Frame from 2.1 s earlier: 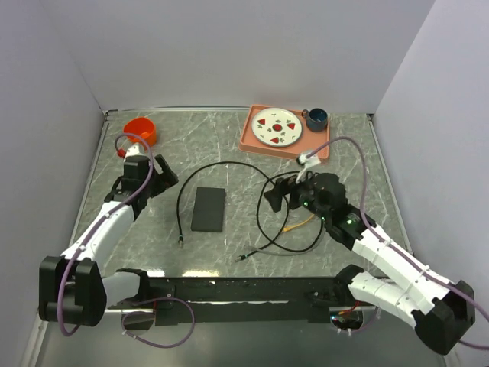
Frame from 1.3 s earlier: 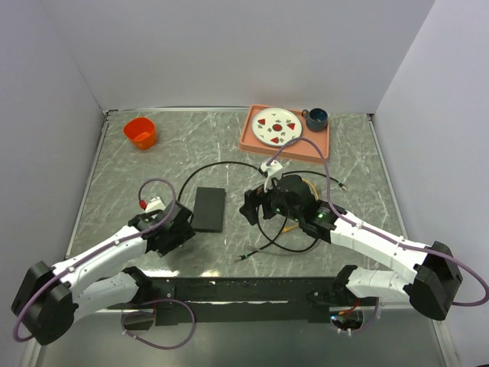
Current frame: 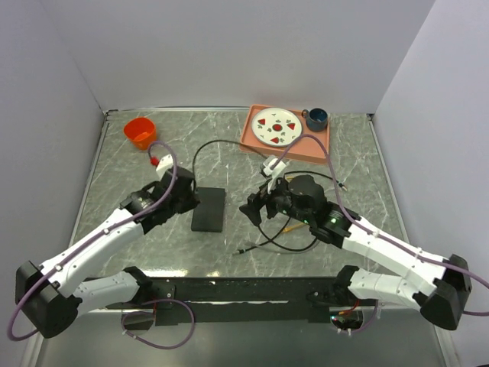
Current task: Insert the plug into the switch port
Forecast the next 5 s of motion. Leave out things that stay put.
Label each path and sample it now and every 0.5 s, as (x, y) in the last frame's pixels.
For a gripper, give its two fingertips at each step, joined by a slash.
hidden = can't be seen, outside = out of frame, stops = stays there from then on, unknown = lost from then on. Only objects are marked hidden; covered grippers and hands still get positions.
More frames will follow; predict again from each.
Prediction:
black cable with plugs: (264, 195) (290, 215) (299, 229) (300, 230) (300, 231) (296, 231) stops
robot's left gripper: (196, 199)/(196, 199) (237, 216)/(237, 216) (243, 226)/(243, 226) (241, 230)/(241, 230) (239, 232)/(239, 232) (233, 225)/(233, 225) (230, 213)/(230, 213) (229, 214)/(229, 214) (205, 178)/(221, 180) (205, 182)/(215, 195) (239, 203)/(237, 225)
robot's right gripper: (240, 207)/(259, 188) (246, 211)/(262, 188) (243, 228)/(253, 201) (239, 236)/(240, 223) (236, 236)/(237, 229) (231, 230)/(232, 223) (229, 233)/(231, 213) (229, 222)/(229, 222) (241, 231)/(241, 229) (249, 223)/(249, 221) (252, 237)/(250, 234)

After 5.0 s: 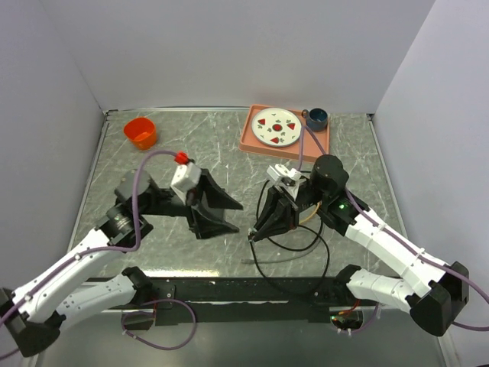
robot's left gripper: (242, 207)/(239, 228) (254, 219)/(251, 235) (263, 215)/(261, 231) (258, 222)/(256, 237) (258, 226)/(256, 240) (261, 226)/(259, 237) (263, 227)/(262, 235) (264, 222)/(264, 222) (261, 213)/(261, 213) (256, 204)/(256, 204) (257, 187)/(257, 187)
robot's right gripper: (252, 237)/(251, 234) (254, 233)/(252, 230) (255, 237)/(253, 234) (257, 237)/(255, 235) (257, 236)/(255, 234) (257, 236)/(255, 234) (258, 236)/(255, 234) (264, 236)/(251, 218) (268, 210)/(254, 182) (277, 199)/(268, 175) (286, 194)/(281, 175)

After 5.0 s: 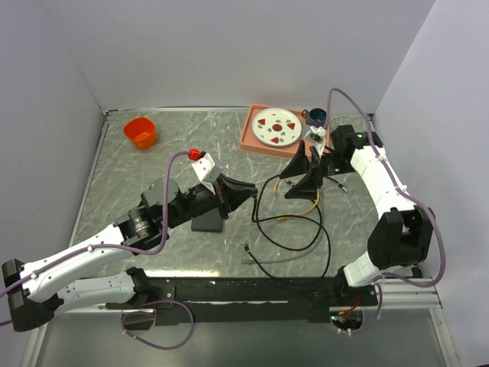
black cable with plugs: (293, 229) (293, 226) (291, 223) (289, 220) (283, 210) (279, 206) stops
yellow cable: (297, 196) (297, 194) (295, 192) (293, 189) (287, 184) (284, 184) (286, 190) (287, 195) stops
robot's left gripper: (256, 187)/(256, 187) (259, 182)/(259, 182) (290, 158)/(290, 158) (236, 158)/(237, 158) (210, 179)/(211, 178) (194, 187)/(214, 181) (226, 168)/(250, 170) (329, 110)/(350, 133) (361, 123)/(367, 157) (368, 116)/(385, 149) (382, 123)/(399, 159)
robot's right gripper: (284, 195)/(279, 176) (293, 196)/(290, 171) (293, 196)/(290, 172) (293, 198)/(290, 175) (291, 199)/(288, 176) (290, 199)/(287, 177) (288, 201)/(283, 179) (286, 202)/(281, 180) (285, 205)/(280, 183) stops

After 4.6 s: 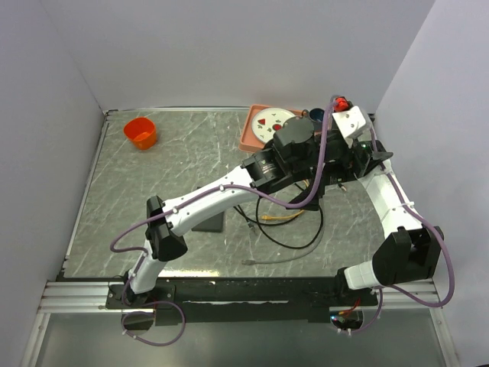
robot's left gripper: (373, 120)/(391, 152) (386, 124)/(403, 162) (385, 126)/(404, 164) (373, 131)/(393, 168) (362, 133)/(385, 167) (363, 131)/(379, 163) (375, 133)/(381, 167) (384, 129)/(384, 163) (361, 118)/(369, 154) (242, 118)/(269, 129) (189, 165)/(214, 165)
robot's right gripper: (285, 206)/(279, 184) (285, 206)/(279, 182) (285, 205)/(279, 180) (285, 207)/(278, 179) (287, 215)/(286, 194) (285, 211)/(294, 194) (280, 186)/(297, 173) (274, 166)/(292, 159) (281, 169)/(306, 164) (299, 161)/(327, 158) (271, 177)/(296, 170)

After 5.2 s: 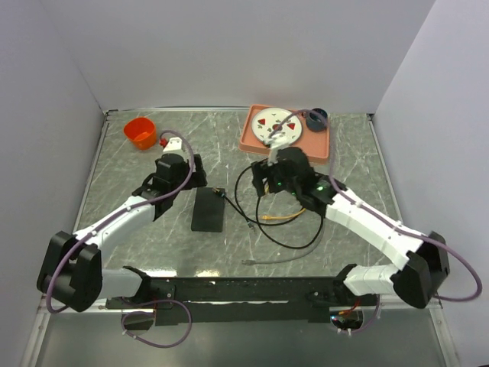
robot's left gripper: (180, 175)/(204, 172) (169, 180)/(190, 172) (169, 182)/(190, 174) (166, 182)/(187, 174) (170, 181)/(191, 175) (172, 179)/(193, 175) (171, 179)/(192, 175) (170, 179)/(191, 175) (175, 175)/(195, 175) (213, 189)/(224, 204) (225, 199)/(232, 210)
robot's right gripper: (254, 182)/(275, 173) (227, 206)/(233, 200) (216, 197)/(222, 192) (222, 195)/(222, 195) (226, 201)/(226, 201) (217, 195)/(233, 183) (216, 194)/(228, 185) (225, 190)/(225, 190) (233, 200)/(233, 200) (237, 214)/(237, 214) (235, 214)/(235, 214)

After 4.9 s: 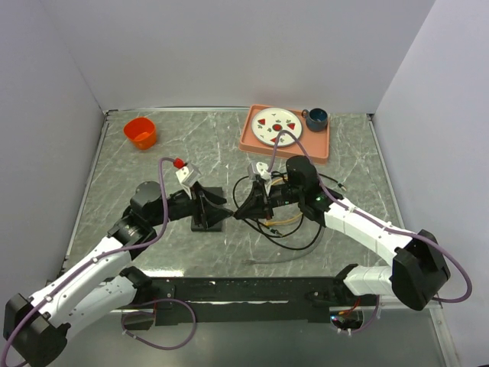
robot's left gripper: (225, 199)/(232, 211) (234, 207)/(234, 207) (233, 203)/(239, 212) (233, 202)/(233, 202) (233, 200)/(236, 203) (234, 201)/(234, 201) (226, 179)/(226, 179) (222, 177)/(223, 177) (223, 177)/(223, 177) (222, 175)/(222, 175) (180, 174)/(203, 164)
robot's right gripper: (235, 215)/(235, 215) (236, 215)/(236, 215) (235, 212)/(235, 212) (236, 209)/(236, 209) (237, 208)/(237, 208) (237, 209)/(237, 208) (238, 210)/(249, 183) (236, 194)/(251, 174) (226, 191)/(237, 174) (226, 185)/(226, 185) (225, 192)/(225, 192)

